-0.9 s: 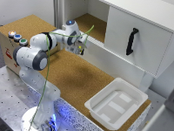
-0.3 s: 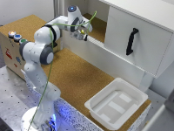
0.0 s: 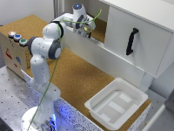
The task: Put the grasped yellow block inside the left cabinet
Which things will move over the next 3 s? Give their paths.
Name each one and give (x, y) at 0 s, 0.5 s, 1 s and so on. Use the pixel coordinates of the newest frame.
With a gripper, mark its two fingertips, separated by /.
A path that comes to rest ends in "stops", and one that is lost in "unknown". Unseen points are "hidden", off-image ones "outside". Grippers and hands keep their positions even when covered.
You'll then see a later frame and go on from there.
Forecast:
gripper: (88, 29)/(85, 28) (89, 28)/(86, 27) (89, 28)/(82, 25) (85, 31)/(78, 28) (76, 36)/(68, 34) (74, 38)/(66, 35) (74, 38)/(66, 36)

